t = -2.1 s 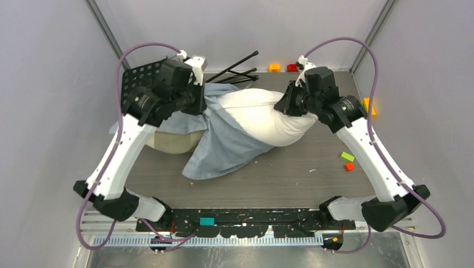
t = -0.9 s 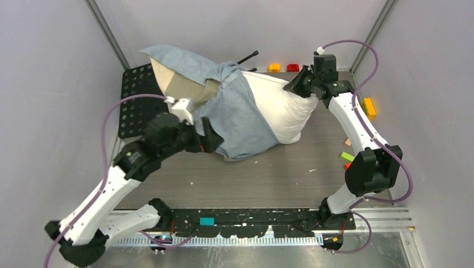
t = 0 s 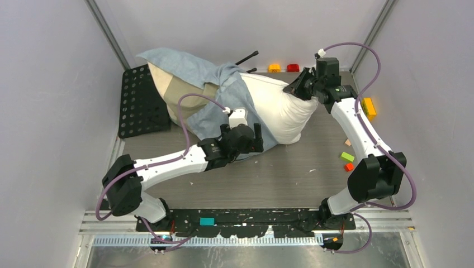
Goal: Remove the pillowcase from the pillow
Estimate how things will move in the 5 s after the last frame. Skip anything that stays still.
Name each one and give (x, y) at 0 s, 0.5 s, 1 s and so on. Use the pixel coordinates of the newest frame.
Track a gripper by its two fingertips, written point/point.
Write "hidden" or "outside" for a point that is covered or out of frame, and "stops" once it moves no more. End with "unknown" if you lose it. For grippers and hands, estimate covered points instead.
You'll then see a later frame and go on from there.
white pillow: (237, 103) (237, 103) (247, 107) (260, 113) (260, 114) (261, 115) (261, 115) (262, 115) (270, 115) (275, 120) (276, 121)
blue and beige pillowcase: (209, 102) (208, 102) (209, 105) (212, 109) (218, 114) (222, 116) (222, 116) (222, 118) (220, 127) (224, 132) (226, 133)
robot's left gripper: (240, 141)/(263, 141) (232, 137)/(246, 136) (213, 126)/(213, 126) (179, 117)/(179, 117) (214, 126)/(214, 126) (214, 129)/(215, 129) (211, 128)/(212, 128) (210, 127)/(211, 127) (192, 122)/(193, 122) (186, 115)/(187, 115) (190, 113)/(199, 112)
robot's right gripper: (286, 90)/(286, 91) (285, 91)/(285, 92) (289, 90)/(289, 90) (305, 83)/(305, 83) (298, 82)/(314, 89) (280, 123)/(301, 123) (275, 149)/(296, 149) (279, 143)/(298, 147) (311, 131)/(311, 132) (322, 132)/(323, 132) (308, 116)/(326, 124)

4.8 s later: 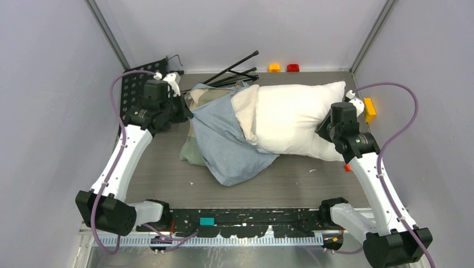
white pillow: (276, 120) (276, 123) (276, 123) (276, 123) (273, 121) (270, 123) (264, 132) (262, 135) (262, 134) (265, 129) (261, 125)
blue and beige pillowcase: (225, 133) (230, 134) (230, 134) (230, 134) (223, 133) (214, 137) (202, 137) (200, 137) (200, 137) (204, 135) (200, 127)
robot's left gripper: (192, 115)/(192, 115) (203, 119)/(227, 124) (241, 140)/(266, 147) (242, 130)/(266, 130) (220, 130)/(229, 128) (200, 126)/(204, 125) (202, 126)/(205, 126) (205, 126)/(207, 126) (205, 127)/(206, 127) (200, 110)/(207, 110) (215, 129)/(238, 131)
robot's right gripper: (318, 127)/(324, 130) (296, 115)/(315, 123) (287, 137)/(305, 142) (287, 136)/(300, 139) (307, 132)/(307, 132) (310, 127)/(310, 128) (299, 118)/(319, 124) (272, 141)/(294, 135) (275, 144)/(287, 142) (277, 126)/(278, 126) (272, 116)/(272, 116)

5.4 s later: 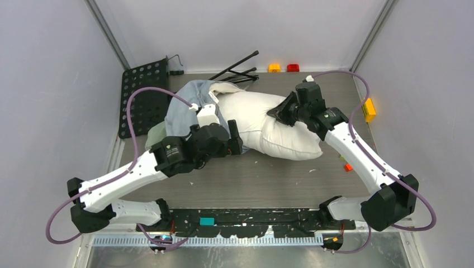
white pillow: (256, 122) (257, 123) (265, 127) (259, 132) (251, 137) (252, 140) (257, 141) (266, 137) (281, 135) (297, 139) (308, 141)
blue and beige pillowcase: (194, 119) (196, 119) (205, 112) (203, 109) (199, 109) (200, 113) (204, 117) (211, 118) (219, 121) (226, 129) (230, 136)
robot's left gripper: (217, 143)/(242, 141) (207, 138)/(222, 135) (185, 128)/(186, 128) (186, 116)/(187, 116) (194, 118)/(194, 118) (181, 116)/(204, 117) (187, 119)/(207, 124) (187, 116)/(190, 116) (189, 119)/(192, 119) (189, 120)/(192, 120) (189, 124)/(191, 124)
robot's right gripper: (269, 114)/(270, 114) (272, 115)/(273, 115) (297, 114)/(297, 114) (282, 93)/(299, 99) (233, 128)/(252, 117) (245, 140)/(247, 139) (250, 138)/(250, 137) (282, 126)/(283, 126) (294, 125)/(295, 125) (311, 127)/(312, 127) (336, 125)/(337, 125)

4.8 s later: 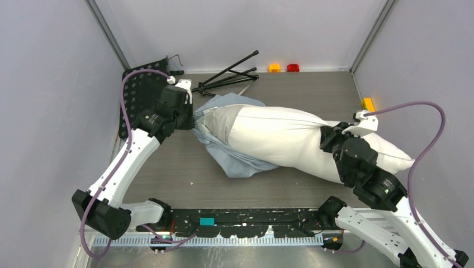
white pillow: (304, 141) (314, 139) (316, 136) (304, 136) (298, 136) (299, 137) (314, 137) (327, 126) (305, 98) (289, 106) (265, 144)
blue and beige pillowcase: (229, 135) (231, 134) (229, 132) (226, 137) (223, 133) (221, 133) (225, 129) (229, 124) (219, 121) (206, 119) (199, 122)
robot's left gripper: (189, 121)/(192, 121) (187, 127)/(189, 127) (180, 128)/(184, 128) (200, 112)/(217, 117) (212, 113)/(226, 115) (223, 102)/(227, 103) (191, 119)/(191, 118) (182, 125)/(182, 125) (170, 95)/(171, 95) (170, 88)/(191, 80) (154, 122)/(177, 116)
robot's right gripper: (326, 125)/(327, 125) (343, 123)/(344, 124) (353, 118)/(354, 119) (315, 117)/(316, 117) (312, 120)/(313, 120) (312, 120)/(312, 120) (334, 124)/(335, 125) (347, 107)/(348, 107) (315, 63)/(315, 64) (268, 62)/(288, 63) (312, 91)/(334, 98)

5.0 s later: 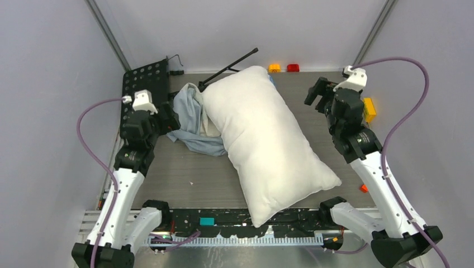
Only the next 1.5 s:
robot's left gripper: (154, 120)/(177, 114) (156, 139)/(178, 134) (158, 138)/(179, 135) (164, 133)/(184, 132)
robot's right gripper: (310, 89)/(332, 95) (312, 128)/(333, 134) (311, 124)/(330, 129) (317, 124)/(336, 131)

